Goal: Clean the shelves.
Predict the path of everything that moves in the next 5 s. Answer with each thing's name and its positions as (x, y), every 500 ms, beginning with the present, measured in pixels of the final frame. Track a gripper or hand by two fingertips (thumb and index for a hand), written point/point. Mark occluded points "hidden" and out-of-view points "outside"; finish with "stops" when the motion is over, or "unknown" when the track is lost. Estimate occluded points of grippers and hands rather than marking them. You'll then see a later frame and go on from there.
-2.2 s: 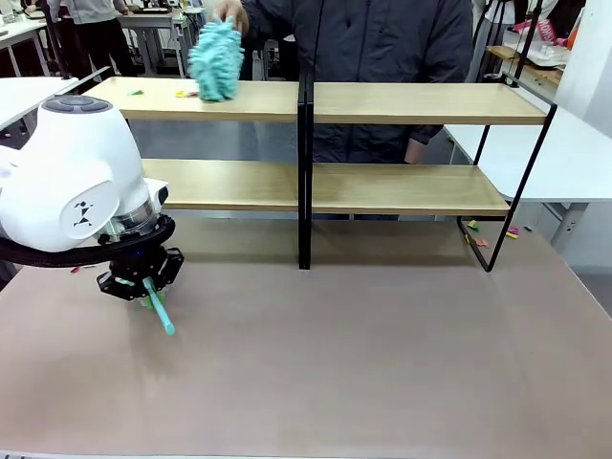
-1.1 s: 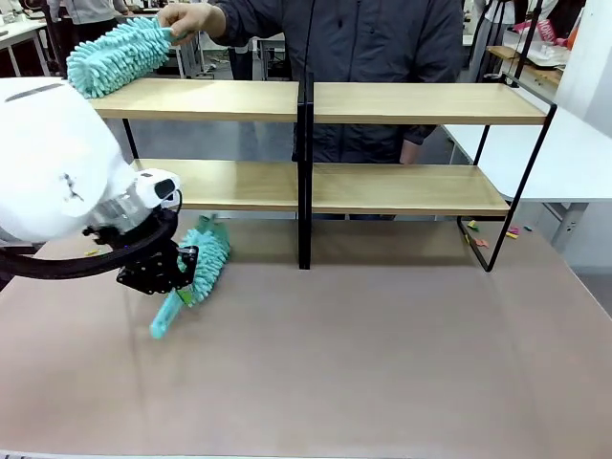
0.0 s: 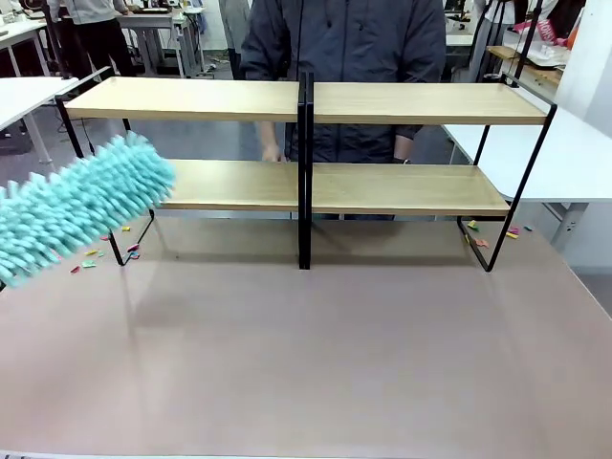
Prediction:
turquoise microfiber duster: (46, 226) (29, 194) (31, 197) (42, 227) (69, 305) (103, 339) (149, 298) (155, 269) (147, 261) (122, 256) (104, 259)
turquoise microfiber duster: hidden (285, 210) (285, 207) (293, 210) (306, 210) (318, 210) stops
hand on the left: (281, 172)/(274, 182) (277, 185)/(272, 195) (279, 186)/(274, 197) (287, 180)/(282, 192) (300, 180)/(295, 191) (310, 179)/(304, 190) outside outside outside outside outside
hand on the right: (392, 181)/(397, 192) (396, 183)/(401, 194) (398, 184)/(403, 195) (402, 179)/(407, 190) (411, 178)/(416, 189) (421, 178)/(426, 190) stops
robot's left gripper: outside outside outside outside outside outside (107, 333)/(105, 334) (135, 300)/(130, 301) (126, 288)/(121, 289) (104, 282)/(99, 282) (68, 283)/(62, 282)

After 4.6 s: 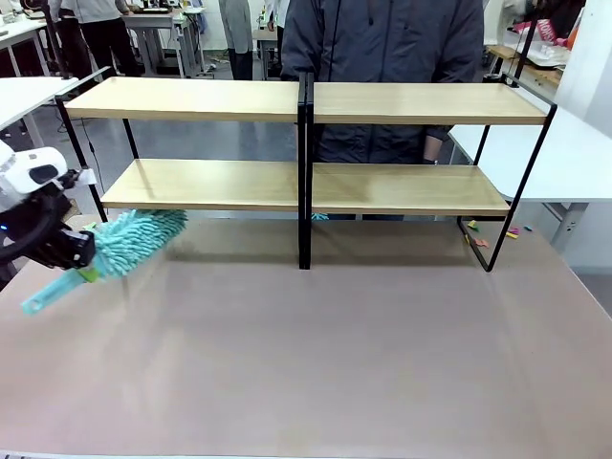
turquoise microfiber duster: (117, 254) (100, 260) (98, 265) (87, 255) (92, 267) (99, 278) (106, 276) (114, 273) stops
robot's left gripper: (90, 278)/(85, 278) (72, 287)/(66, 287) (68, 293)/(62, 291) (48, 279)/(41, 276) (45, 293)/(38, 289) (60, 306)/(54, 303) (59, 305)/(53, 301) (80, 304)/(73, 301) (93, 309)/(85, 307) (93, 311)/(85, 310) (115, 300)/(107, 300)

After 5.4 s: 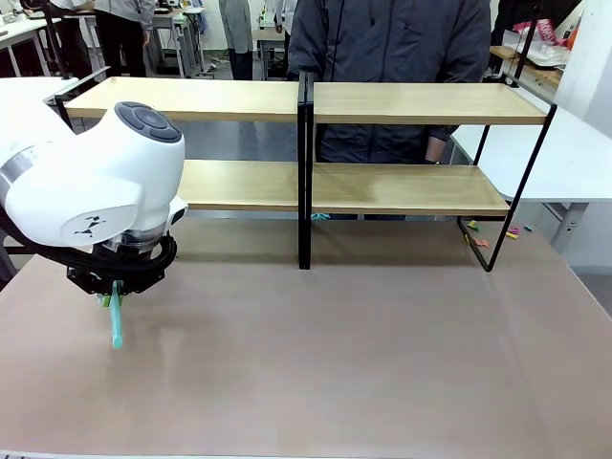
turquoise microfiber duster: (114, 274) (130, 274) (109, 289) (65, 283) (38, 265) (28, 221) (4, 163) (1, 172) (0, 177) (0, 105) hidden
robot's left gripper: (115, 302)/(107, 302) (121, 303)/(113, 301) (121, 279)/(117, 276) outside outside outside outside outside outside outside outside

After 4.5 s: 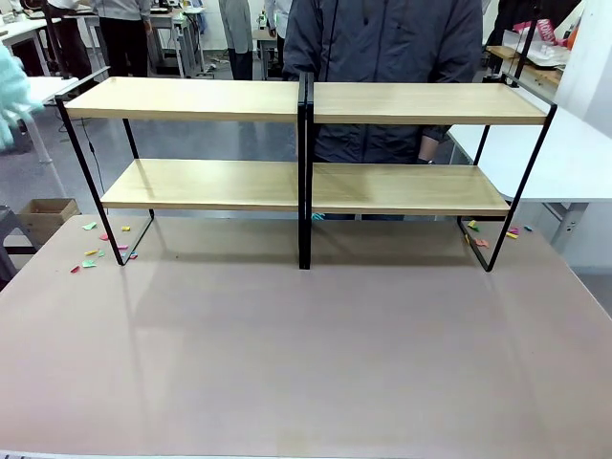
turquoise microfiber duster: (0, 105) hidden hidden hidden (12, 80) (43, 203) (85, 270) (117, 280) (119, 292) (113, 308) (114, 313)
robot's left gripper: outside outside outside outside outside outside outside (34, 298)/(38, 300) (32, 297)/(38, 301) (24, 294)/(39, 302) (10, 244)/(29, 244)
robot's right gripper: outside outside outside outside (541, 170)/(552, 131) (523, 208)/(518, 156) (518, 225)/(509, 174) (493, 256)/(477, 208) (477, 273)/(460, 225) stops

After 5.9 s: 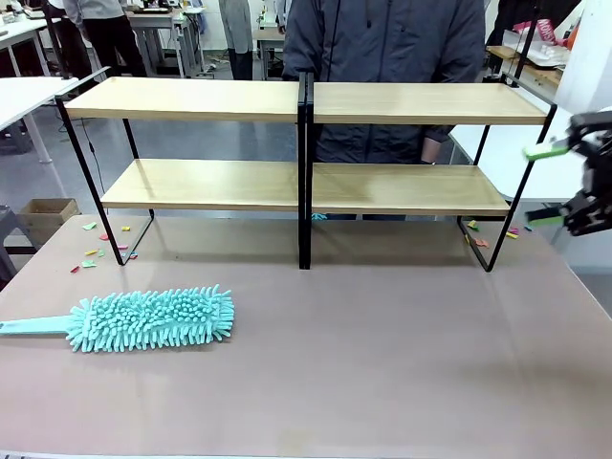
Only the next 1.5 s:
robot's right gripper: (525, 216)/(525, 155) (565, 185)/(574, 116) (558, 192)/(565, 123) (558, 192)/(565, 124)

